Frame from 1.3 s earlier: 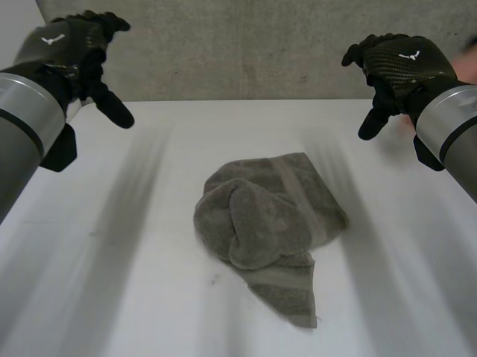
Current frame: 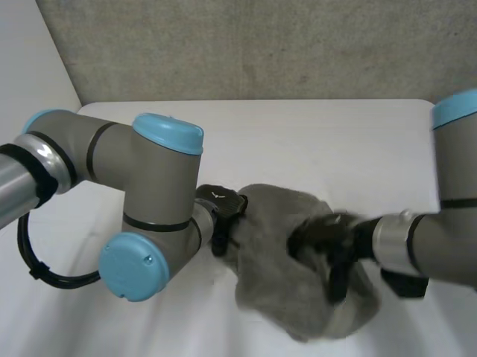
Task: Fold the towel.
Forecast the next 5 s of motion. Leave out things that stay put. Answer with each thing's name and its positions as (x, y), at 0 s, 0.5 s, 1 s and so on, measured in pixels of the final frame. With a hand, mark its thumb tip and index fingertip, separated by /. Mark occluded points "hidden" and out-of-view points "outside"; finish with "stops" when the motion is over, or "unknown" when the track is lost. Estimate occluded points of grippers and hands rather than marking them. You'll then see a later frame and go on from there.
gray towel: (291, 257) (293, 257) (300, 250) (292, 231) (272, 208) (252, 185) (242, 213) (243, 228) (239, 224) (228, 217) (216, 231)
left black-gloved robot hand: (219, 253)/(245, 201) (215, 220)/(243, 157) (230, 198)/(249, 148) (228, 206)/(243, 167) (208, 204)/(221, 170) (187, 202)/(198, 172) (179, 235)/(196, 180) (204, 236)/(236, 181) (185, 223)/(217, 185) (127, 201)/(145, 170) (104, 262)/(126, 204)
right black-gloved robot hand: (335, 299)/(292, 251) (323, 221)/(302, 185) (316, 195)/(300, 174) (322, 179)/(303, 163) (323, 180)/(304, 160) (324, 180)/(305, 157) (336, 218)/(316, 196) (354, 243)/(335, 225) (357, 233)/(339, 216) (347, 210)/(329, 193) (341, 221)/(324, 206)

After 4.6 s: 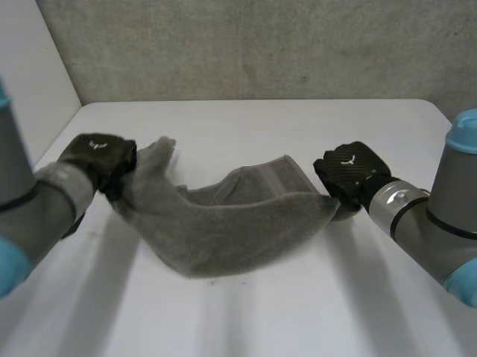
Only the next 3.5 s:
gray towel: (226, 216) (214, 234) (214, 234) (213, 234) (211, 233) (216, 228) (221, 217) (254, 225)
left black-gloved robot hand: (116, 196)/(131, 167) (101, 279)/(124, 213) (155, 287)/(189, 225) (168, 308)/(186, 285) (148, 303)/(163, 280) (113, 270)/(123, 240) (85, 193)/(100, 144) (102, 199)/(112, 175)
right black-gloved robot hand: (345, 206)/(327, 189) (340, 225)/(323, 210) (340, 227)/(323, 211) (340, 231)/(322, 215) (338, 235)/(321, 219) (342, 231)/(324, 216) (361, 210)/(342, 196) (384, 197)/(365, 185)

